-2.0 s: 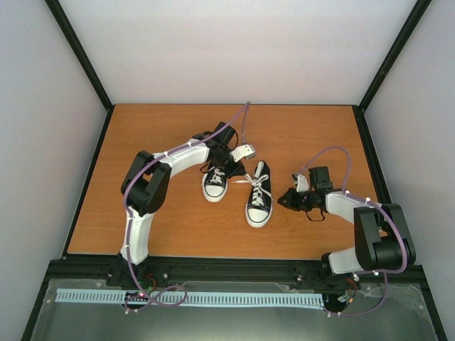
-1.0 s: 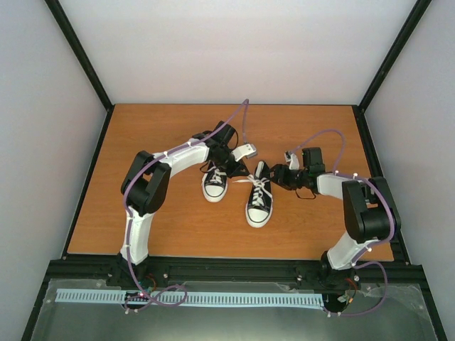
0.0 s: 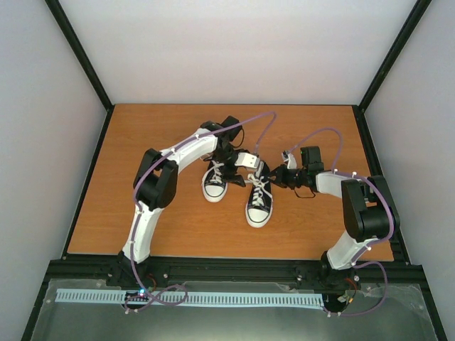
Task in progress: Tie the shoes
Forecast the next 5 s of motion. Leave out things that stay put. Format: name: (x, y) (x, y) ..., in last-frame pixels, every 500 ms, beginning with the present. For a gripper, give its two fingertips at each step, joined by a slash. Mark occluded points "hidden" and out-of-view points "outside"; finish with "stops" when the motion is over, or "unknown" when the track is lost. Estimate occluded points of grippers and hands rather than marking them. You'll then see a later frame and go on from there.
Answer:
robot's left gripper: (251, 171)/(245, 187) (253, 176)/(249, 185) (252, 179)/(251, 179) (248, 175)/(248, 175) (248, 170)/(248, 176) (241, 175)/(239, 186) (250, 178)/(251, 189) (253, 183)/(254, 190) (248, 190)/(248, 191) (242, 193)/(242, 199) (259, 166)/(264, 179)
robot's right gripper: (265, 177)/(265, 177) (265, 177)/(265, 178) (266, 177)/(267, 177) (271, 191)/(272, 191) (271, 189)/(271, 190) (270, 188)/(271, 188) (270, 186)/(271, 186) (269, 183)/(270, 183) (269, 177)/(269, 177) (264, 172)/(265, 172) (264, 168)/(265, 169)

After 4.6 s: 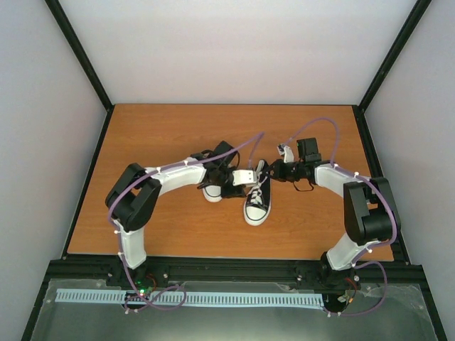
robot's left gripper: (245, 188)/(246, 197) (260, 172)/(265, 184) (259, 177)/(262, 182) (259, 183)/(260, 186) (259, 178)/(262, 191) (248, 188)/(249, 193) (249, 184)/(250, 193) (251, 187)/(251, 189) (244, 194)/(244, 194) (239, 201)/(239, 201) (239, 201)/(239, 202)

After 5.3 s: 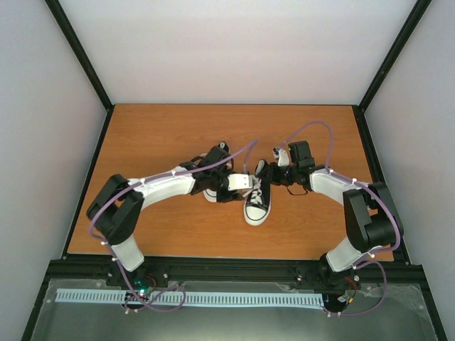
robot's left gripper: (243, 188)/(244, 200) (259, 180)/(260, 186) (257, 182)/(258, 186) (257, 186)/(258, 192) (253, 175)/(253, 187) (248, 178)/(250, 190) (245, 183)/(248, 192) (250, 185)/(252, 190) (250, 185)/(250, 185) (243, 189)/(243, 189) (240, 184)/(240, 184)
robot's right gripper: (258, 176)/(259, 176) (259, 174)/(259, 175) (260, 176)/(260, 176) (261, 180)/(262, 180) (261, 180)/(262, 180) (261, 180)/(262, 180) (261, 180)/(262, 181) (261, 180)/(262, 180) (261, 180)/(261, 180) (263, 184)/(263, 185) (267, 192)/(267, 192)

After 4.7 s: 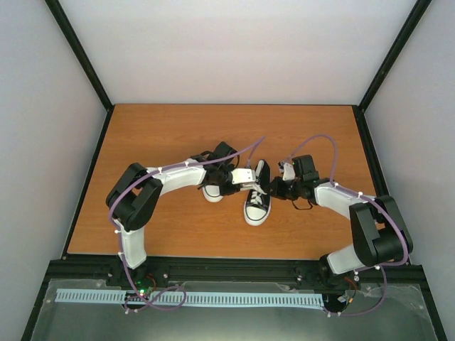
robot's left gripper: (241, 187)/(241, 187) (242, 184)/(242, 184) (244, 186)/(244, 186) (244, 186)/(244, 186) (245, 183)/(245, 183) (246, 182)/(246, 182) (247, 179)/(247, 179) (247, 177)/(247, 177) (246, 173)/(246, 173) (244, 172)/(244, 172) (241, 189)/(241, 189)
robot's right gripper: (265, 190)/(266, 190) (265, 191)/(269, 192) (258, 176)/(266, 175) (255, 180)/(257, 180) (255, 183)/(257, 183) (258, 181)/(269, 179) (258, 189)/(268, 187) (262, 192)/(265, 192) (264, 198)/(265, 198) (265, 200)/(265, 200) (261, 196)/(270, 195)

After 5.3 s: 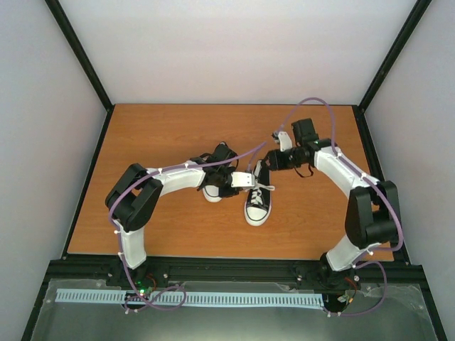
robot's left gripper: (242, 190)/(242, 190) (243, 188)/(243, 189) (243, 189)/(243, 189) (243, 189)/(243, 189) (244, 190)/(244, 190) (244, 180)/(245, 190) (249, 174)/(250, 176) (252, 178)/(253, 181) (250, 171)/(251, 179) (251, 175)/(252, 182) (244, 164)/(242, 170)
robot's right gripper: (261, 165)/(270, 164) (247, 166)/(255, 164) (248, 176)/(254, 175) (250, 174)/(250, 174) (249, 168)/(250, 168) (250, 171)/(252, 170) (251, 172)/(252, 172) (253, 177)/(253, 177) (261, 169)/(270, 171) (260, 177)/(268, 181) (262, 179)/(265, 180)

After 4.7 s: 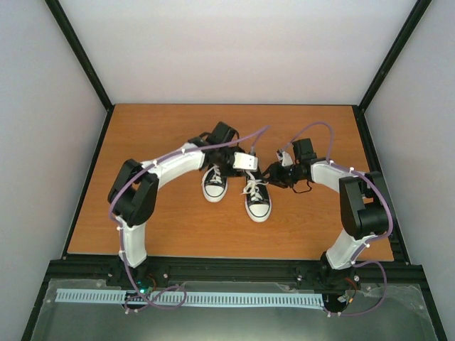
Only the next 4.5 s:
robot's left gripper: (247, 163)/(245, 175) (237, 183)/(236, 195) (245, 183)/(247, 196) (247, 185)/(248, 195) (244, 190)/(244, 191) (236, 184)/(236, 184) (233, 179)/(233, 179) (234, 175)/(234, 176) (239, 177)/(239, 177) (239, 193)/(239, 193)
robot's right gripper: (260, 177)/(267, 180) (263, 180)/(265, 181) (263, 180)/(265, 181) (263, 180)/(264, 181) (263, 180)/(264, 181) (264, 189)/(265, 189) (264, 189)/(265, 190) (264, 190)/(265, 190) (262, 182)/(268, 184) (254, 178)/(263, 180)

